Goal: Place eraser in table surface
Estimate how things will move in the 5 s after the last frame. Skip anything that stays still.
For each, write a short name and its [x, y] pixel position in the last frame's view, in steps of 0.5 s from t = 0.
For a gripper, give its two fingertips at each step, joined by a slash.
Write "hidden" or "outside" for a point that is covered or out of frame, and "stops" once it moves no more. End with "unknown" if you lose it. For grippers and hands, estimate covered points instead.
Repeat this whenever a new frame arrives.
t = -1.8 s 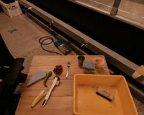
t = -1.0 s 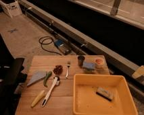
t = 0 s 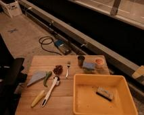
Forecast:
robot's right gripper: [135, 76]/outside [135, 76]/outside [127, 76]/[137, 67] [115, 89]/[124, 78] [113, 95]/[121, 83] [106, 100]/[113, 87] [102, 100]/[109, 87] [102, 99]/[108, 86] [102, 98]/[109, 86] [103, 97]/[109, 86] [103, 98]/[108, 92]

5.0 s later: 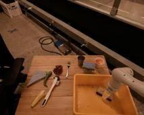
whiteboard eraser: [105, 94] [105, 94] [107, 93] [104, 85] [101, 77] [98, 69] [98, 69] [91, 68] [78, 66] [67, 65] [64, 64]
robot's right gripper: [103, 98]/[108, 92] [106, 95]/[107, 94] [109, 93]/[109, 92] [116, 84]/[117, 84] [111, 71]/[111, 70] [100, 70]/[100, 69] [100, 70]/[100, 69] [95, 69]/[95, 68] [79, 66]/[80, 65] [65, 64]/[65, 63] [65, 64]/[65, 63]

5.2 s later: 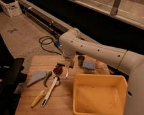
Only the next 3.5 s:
whiteboard eraser: [66, 64] [62, 62] [56, 60] [54, 57] [53, 56] [53, 56] [55, 60] [57, 62]
robot's right gripper: [68, 64]/[68, 63] [65, 62]/[65, 62] [56, 60]/[56, 60] [55, 58]/[56, 57] [56, 57]/[56, 56] [55, 57]/[56, 55] [56, 64]/[58, 56] [56, 65]/[59, 57]

